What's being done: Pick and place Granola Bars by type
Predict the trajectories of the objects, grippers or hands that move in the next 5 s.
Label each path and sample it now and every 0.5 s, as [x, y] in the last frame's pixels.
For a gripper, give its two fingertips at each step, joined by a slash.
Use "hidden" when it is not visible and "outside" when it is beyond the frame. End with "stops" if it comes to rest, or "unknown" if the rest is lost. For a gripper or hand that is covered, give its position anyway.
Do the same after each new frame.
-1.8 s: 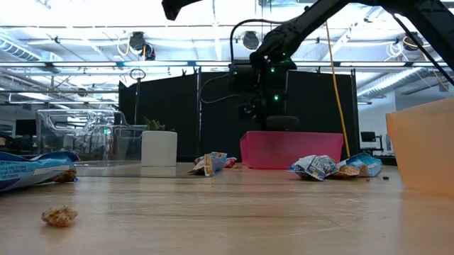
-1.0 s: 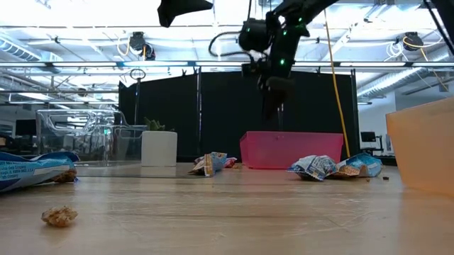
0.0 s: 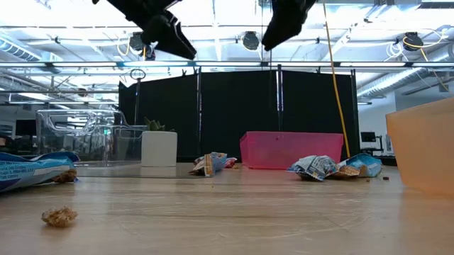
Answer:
robot's left gripper: [197, 52]/[195, 58] [191, 61]/[183, 73] [196, 61]/[184, 71] [203, 98]/[186, 107] [210, 122]/[190, 129] [214, 138]/[195, 145] [219, 138]/[200, 146] [219, 150]/[201, 158] [220, 153]/[202, 160] [221, 157]/[204, 165] [214, 161]/[212, 163]
robot's right gripper: [264, 43]/[266, 49] [256, 23]/[257, 32] [257, 21]/[257, 30] [256, 17]/[256, 28] [256, 13]/[255, 25] [254, 6]/[254, 20] [252, 1]/[252, 17] outside/[251, 15] outside/[251, 14] outside/[249, 12] outside/[247, 10]

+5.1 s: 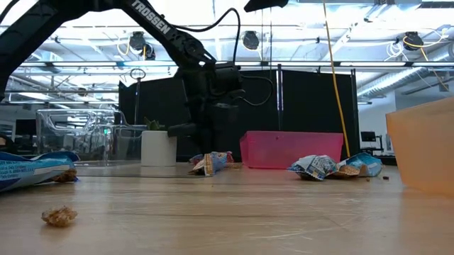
red and blue wrapped granola bar: [211, 158] [211, 158] [222, 112] [233, 66] [241, 29] hidden hidden hidden hidden hidden hidden
robot's left gripper: [213, 162]/[213, 162] [213, 160]/[212, 160] [226, 123]/[226, 123] [233, 70]/[233, 70] [244, 18]/[244, 18] outside outside outside outside outside outside
robot's right gripper: outside/[247, 10] outside/[247, 4] outside outside outside outside outside outside outside outside outside

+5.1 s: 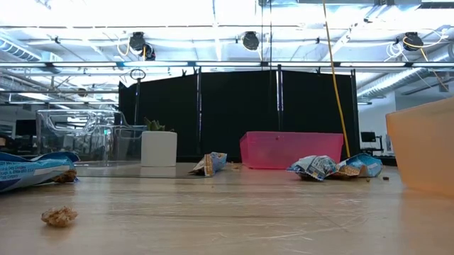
red and blue wrapped granola bar: hidden hidden hidden hidden hidden [259, 20] [262, 74] [261, 111] [265, 130] hidden hidden
robot's right gripper: outside outside outside outside outside [254, 15]/[254, 16] [255, 72]/[255, 72] [251, 110]/[251, 109] [268, 137]/[268, 137] [276, 150]/[276, 150] [266, 147]/[266, 147]

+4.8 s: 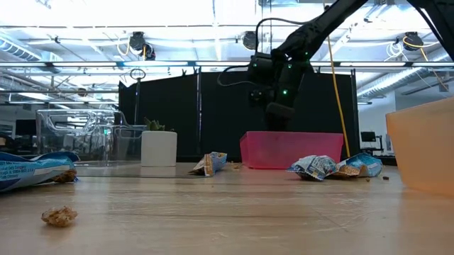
robot's left gripper: outside outside outside [187, 10]/outside [187, 52]/[213, 26] [192, 76]/[221, 59] [191, 113]/[223, 104] [186, 151]/[219, 148] [197, 171]/[229, 167] [208, 168]/[219, 167] [213, 167]/[217, 167]
robot's right gripper: [266, 147]/[266, 147] [266, 147]/[266, 147] [263, 132]/[264, 133] [263, 54]/[265, 60] outside/[280, 8] outside/[280, 2] outside outside stops

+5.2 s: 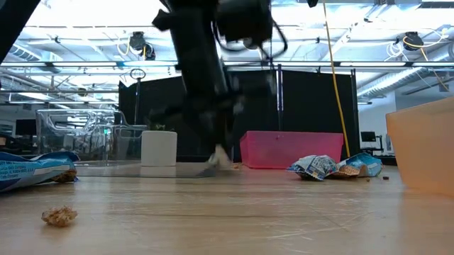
orange and blue wrapped granola bar: [220, 159] [226, 86] [209, 23] hidden hidden hidden hidden hidden hidden hidden hidden
robot's left gripper: [226, 156]/[228, 156] [230, 81]/[232, 80] [212, 18]/[213, 17] outside outside outside outside outside outside outside outside

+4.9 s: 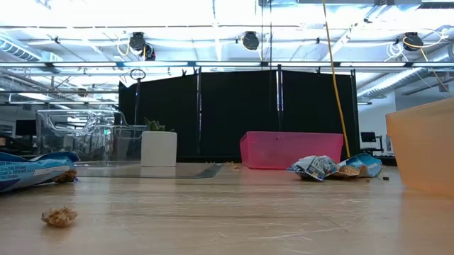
robot's left gripper: outside outside outside outside outside [185, 18]/outside [112, 30]/[147, 5] [36, 15]/[91, 6] outside outside outside

